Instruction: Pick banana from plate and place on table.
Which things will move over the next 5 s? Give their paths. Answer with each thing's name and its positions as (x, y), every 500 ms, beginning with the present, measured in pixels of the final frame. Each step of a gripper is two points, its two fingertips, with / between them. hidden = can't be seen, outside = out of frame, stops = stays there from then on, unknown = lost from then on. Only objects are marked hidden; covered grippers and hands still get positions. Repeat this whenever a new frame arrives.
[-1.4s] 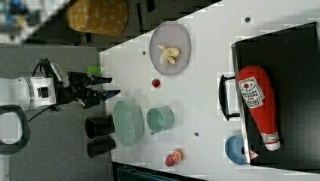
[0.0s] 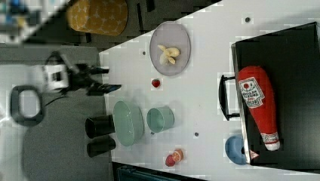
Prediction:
peeled toy banana: (169, 54) (169, 55) (168, 55) (168, 55) (164, 55) (157, 55) (145, 57) (133, 61) (113, 82) (133, 101) (186, 117)
black robot gripper: (110, 70)/(122, 86) (127, 65)/(139, 81) (144, 59)/(156, 76) (161, 54)/(173, 71) (161, 53)/(171, 64) (154, 53)/(164, 61) (142, 54)/(152, 63) (129, 57)/(139, 67) (110, 80)/(120, 89) (131, 99)/(140, 109) (184, 114)/(190, 124)

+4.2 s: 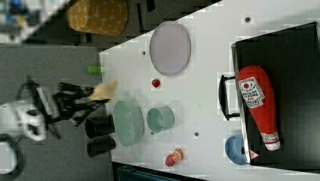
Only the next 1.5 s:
peeled toy banana: (103, 92) (161, 110) (189, 112) (194, 102)
black robot gripper: (101, 91)/(111, 100) (159, 107)/(166, 117) (179, 108)/(186, 121) (170, 96)/(179, 115)

